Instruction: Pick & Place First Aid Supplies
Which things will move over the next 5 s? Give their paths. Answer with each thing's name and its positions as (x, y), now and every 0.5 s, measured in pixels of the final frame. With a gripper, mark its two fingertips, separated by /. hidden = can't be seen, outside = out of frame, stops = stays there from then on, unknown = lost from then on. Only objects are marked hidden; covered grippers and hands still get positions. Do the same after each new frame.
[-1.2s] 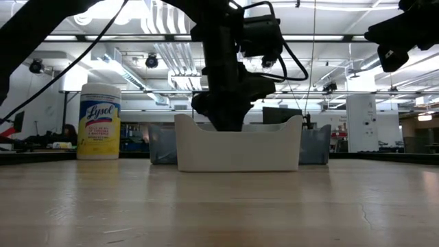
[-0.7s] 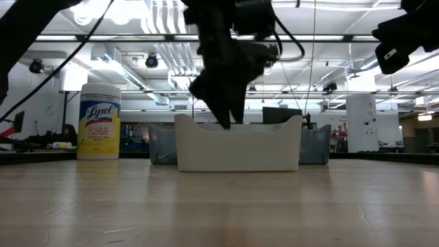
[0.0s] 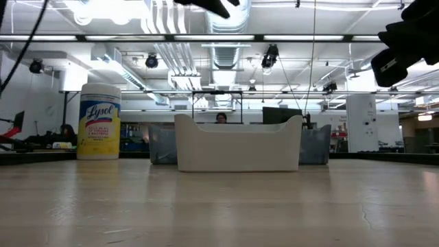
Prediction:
robot's left gripper: (227, 23)/(237, 15) outside (148, 13)/outside (145, 47)/(140, 31) (123, 41)/(116, 28) (112, 57)/(103, 45) (111, 66)/(102, 56) stops
robot's right gripper: (387, 31)/(381, 36) (388, 30)/(382, 35) (388, 30)/(382, 35) (388, 31)/(382, 36) (389, 29)/(383, 34) (385, 26)/(380, 31) (370, 45)/(366, 48) (365, 50)/(361, 53) stops

